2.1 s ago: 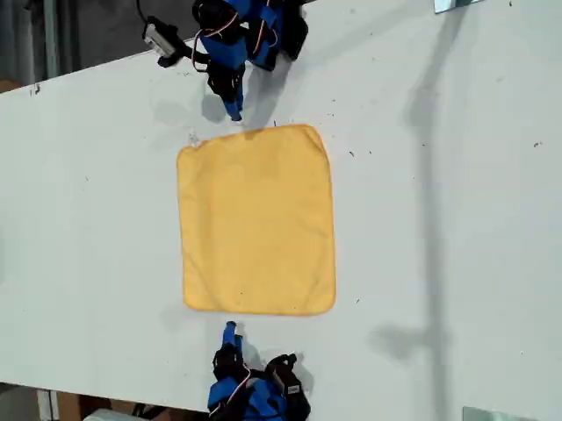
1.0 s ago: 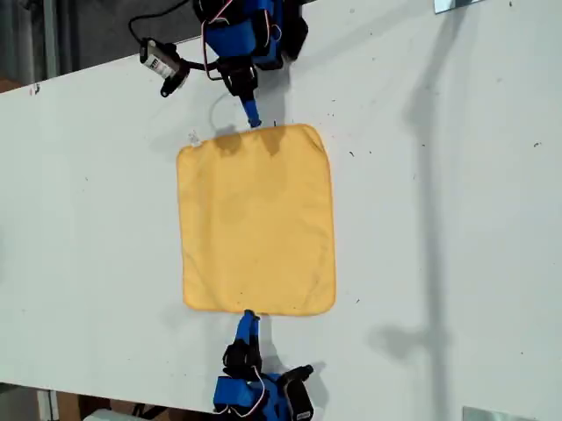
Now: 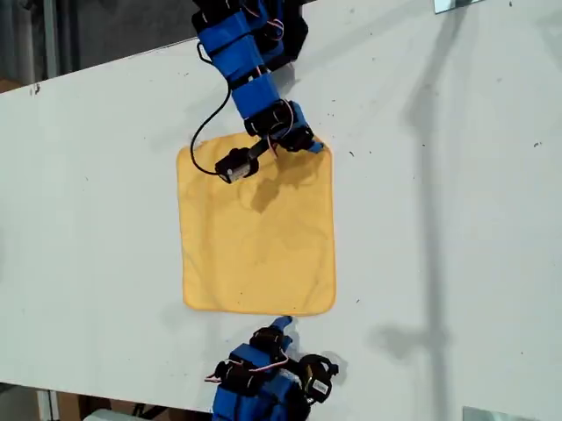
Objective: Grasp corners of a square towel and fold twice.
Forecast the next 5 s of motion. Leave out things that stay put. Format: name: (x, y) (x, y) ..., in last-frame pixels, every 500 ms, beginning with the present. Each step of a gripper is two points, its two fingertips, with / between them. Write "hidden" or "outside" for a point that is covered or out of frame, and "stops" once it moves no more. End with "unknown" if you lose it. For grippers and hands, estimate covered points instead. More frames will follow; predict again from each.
yellow square towel: (257, 223) (258, 225) (258, 225) (260, 224) (265, 222) (258, 224) (226, 228) (204, 230) (218, 229) (223, 227) (226, 225)
left gripper: (321, 149)/(313, 142) (326, 156)/(318, 146) (327, 157)/(321, 148) (327, 156)/(322, 148) (323, 157)/(320, 151) (292, 164)/(290, 158) (222, 163)/(220, 158) (173, 162)/(171, 157) (205, 164)/(202, 154) (221, 171)/(215, 146) (208, 167)/(204, 136)
right gripper: (289, 318)/(290, 339) (295, 311)/(296, 331) (306, 304)/(306, 326) (320, 293)/(320, 310) (321, 278)/(323, 284) (294, 275)/(296, 281) (225, 296)/(228, 302) (177, 314)/(180, 320) (208, 311)/(211, 320) (223, 304)/(226, 319) (222, 306)/(225, 324)

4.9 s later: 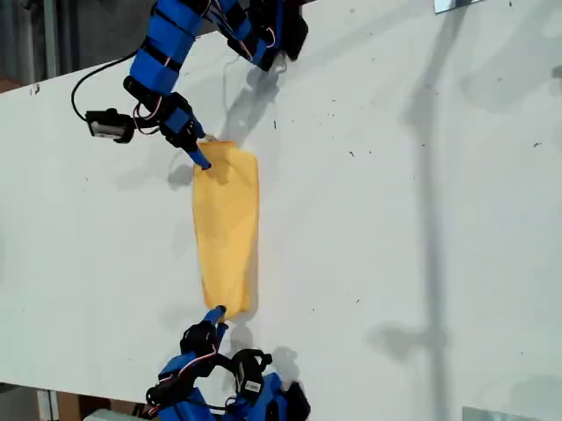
yellow square towel: (226, 225) (226, 227) (225, 218) (222, 192) (218, 175) (211, 187) (214, 208) (216, 214) stops
left gripper: (208, 168)/(204, 136) (208, 167)/(204, 135) (210, 156)/(205, 129) (213, 129)/(209, 116) (209, 117)/(204, 111) (181, 152)/(177, 147) (184, 203)/(180, 198) (195, 232)/(193, 226) (176, 240)/(175, 232) (183, 204)/(182, 198) (217, 157)/(216, 151)
right gripper: (223, 307)/(226, 325) (219, 304)/(222, 322) (222, 308)/(225, 323) (234, 320)/(240, 334) (241, 325)/(248, 338) (235, 325)/(243, 338) stops

